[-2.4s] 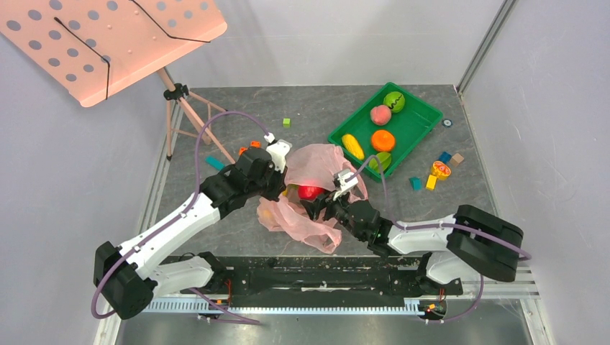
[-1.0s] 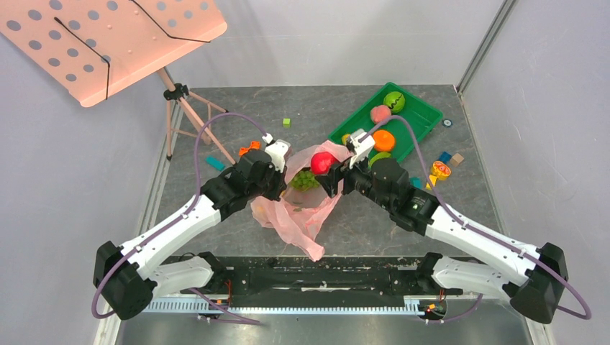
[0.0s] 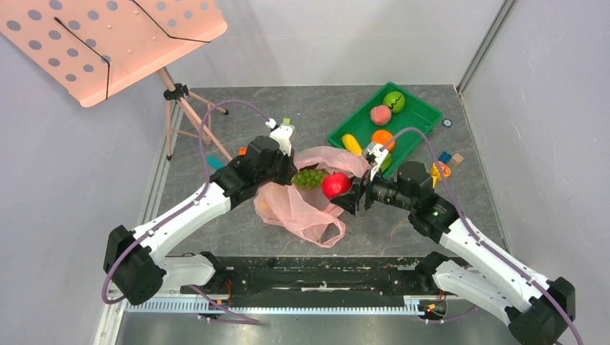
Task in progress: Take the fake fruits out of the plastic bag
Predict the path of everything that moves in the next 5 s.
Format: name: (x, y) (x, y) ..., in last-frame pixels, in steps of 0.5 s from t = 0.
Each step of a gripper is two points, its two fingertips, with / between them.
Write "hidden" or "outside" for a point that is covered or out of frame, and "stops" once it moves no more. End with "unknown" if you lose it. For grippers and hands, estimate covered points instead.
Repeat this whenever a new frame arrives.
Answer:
pink plastic bag: (307, 194) (307, 188) (309, 190) (307, 187) (307, 172) (300, 169) (297, 178) (297, 188) stops
red apple: (336, 186) (345, 195) (340, 199) (323, 211) (319, 223) (334, 203) (353, 167) (370, 139) (367, 136) stops
yellow mango: hidden (289, 180) (299, 183) (300, 180) (299, 169) (287, 166) (277, 173) (272, 179) hidden hidden hidden
green grape bunch: (310, 178) (315, 179) (325, 183) (325, 183) (324, 181) (316, 175) (309, 177) (307, 178) hidden hidden hidden
dark green avocado: (310, 167) (316, 164) (329, 173) (328, 173) hidden (319, 157) hidden hidden hidden hidden hidden
robot's left gripper: (296, 169)/(296, 169) (289, 152)/(289, 152) (289, 159)/(289, 159) (300, 150)/(300, 150) (294, 122)/(294, 122) (272, 127)/(272, 127) (261, 150)/(261, 150) (257, 166)/(257, 166) (256, 169)/(256, 169) (262, 174)/(262, 174) (270, 182)/(270, 182)
robot's right gripper: (331, 198)/(342, 184) (340, 206)/(350, 191) (339, 210)/(346, 193) (316, 234)/(318, 217) (318, 240)/(321, 220) (329, 212)/(340, 194) (349, 162)/(370, 155) (366, 145)/(388, 143) (357, 132)/(376, 129) stops

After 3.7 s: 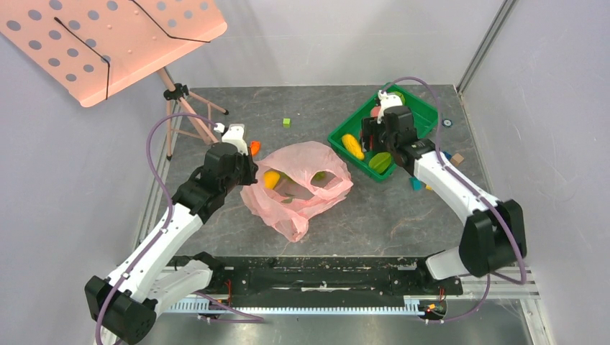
robot's left gripper: (256, 166)/(256, 166) (260, 172)/(260, 172) (265, 176)/(265, 176) (270, 182)/(270, 182) (273, 183)/(273, 183) (273, 183)/(273, 183) (271, 183)/(271, 183) (259, 170)/(277, 173) (251, 154)/(269, 151) (248, 173)/(264, 164) (253, 193)/(261, 188)
robot's right gripper: (363, 141)/(383, 138) (355, 128)/(374, 125) (355, 135)/(376, 130) (359, 131)/(383, 127) (329, 146)/(353, 133) (298, 215)/(304, 195) (291, 206)/(299, 194) (295, 189)/(304, 182) (296, 191)/(306, 184) (296, 190)/(306, 183) (290, 194)/(304, 184)

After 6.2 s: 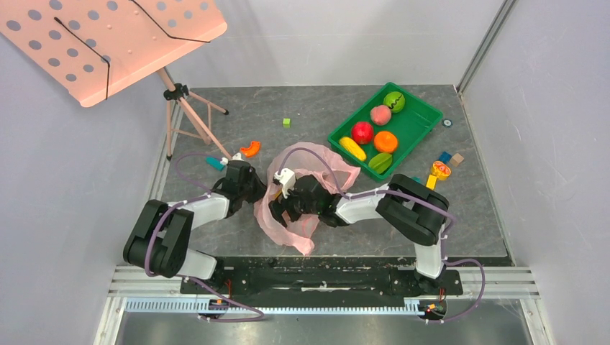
pink plastic bag: (302, 193) (301, 193) (307, 195) (313, 195) (313, 194) (314, 193) (314, 192) (312, 198) (308, 198) stops
yellow mango: (280, 196) (282, 197) (287, 195) (294, 192) (295, 192) (297, 192) (298, 192) (292, 198) (288, 200) (286, 202) (289, 206)
robot's left gripper: (270, 190)/(270, 190) (272, 182)/(272, 182) (277, 188)/(277, 188) (277, 192)/(277, 192) (277, 193)/(277, 193) (277, 193)/(277, 193) (277, 193)/(277, 193) (278, 194)/(278, 194) (279, 195)/(279, 195) (277, 190)/(277, 190) (283, 194)/(283, 194)
robot's right gripper: (269, 222)/(283, 204) (267, 214)/(281, 199) (279, 215)/(290, 203) (293, 206)/(304, 197) (306, 200)/(319, 191) (312, 196)/(327, 188) (303, 190)/(319, 181) (289, 224)/(302, 204) (279, 225)/(290, 203) (273, 208)/(288, 187) (278, 211)/(292, 193)

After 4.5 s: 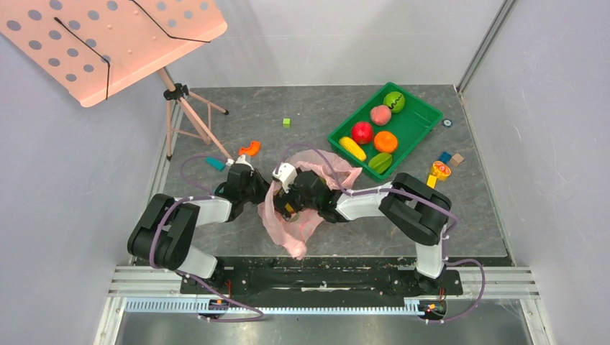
pink plastic bag: (303, 197) (303, 198) (309, 199) (310, 200) (311, 201) (311, 201) (311, 201) (311, 201) (313, 203) stops
yellow mango: (287, 202) (290, 206) (296, 206) (297, 200) (299, 207) (305, 207) (312, 207) (316, 206) (318, 205) (319, 205) (316, 174)
robot's right gripper: (275, 209)/(290, 189) (278, 211)/(292, 194) (282, 206)/(294, 192) (288, 202)/(299, 190) (300, 210)/(311, 195) (298, 211)/(311, 192) (298, 212)/(308, 193) (300, 210)/(308, 196) (305, 213)/(314, 197) (308, 213)/(316, 196) (300, 184)/(311, 167)

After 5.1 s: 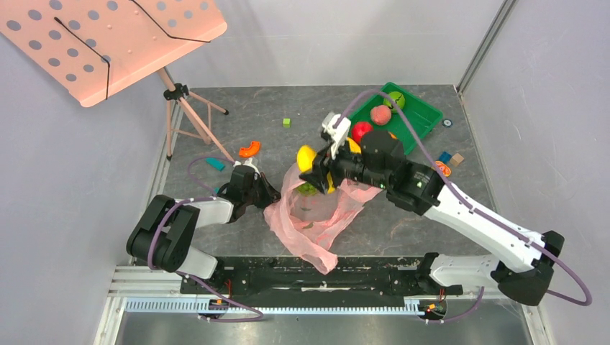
yellow mango: (315, 169) (362, 122) (394, 125) (399, 131) (401, 135) stops
robot's right gripper: (301, 173)/(313, 156) (352, 115)/(369, 110) (386, 117)/(404, 117) (394, 127)/(411, 130) (396, 132)/(411, 134) (393, 130)/(413, 134) (400, 119)/(423, 123) (334, 146)/(346, 134) (311, 218)/(314, 211) (308, 227)/(311, 223) (266, 234)/(269, 230)

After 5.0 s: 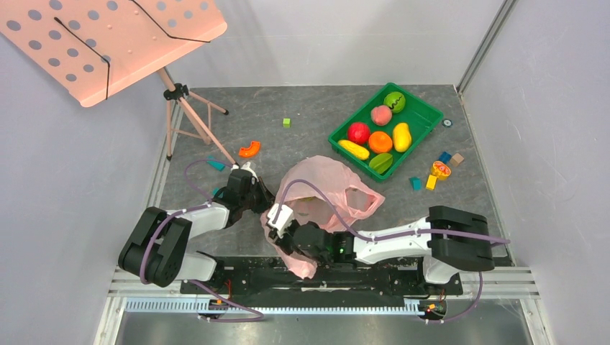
green grape bunch: (314, 193) hidden hidden hidden (315, 196) (317, 196) (317, 196) hidden (322, 200) (321, 207) (320, 215)
robot's right gripper: (267, 233)/(270, 229) (254, 260)/(258, 249) (277, 232)/(287, 218) (308, 218)/(317, 209) (301, 215)/(310, 204) (293, 209)/(302, 198) (293, 205)/(302, 196) (298, 199)/(298, 199) (309, 203)/(309, 203) (317, 212)/(317, 212) (319, 213)/(319, 213)

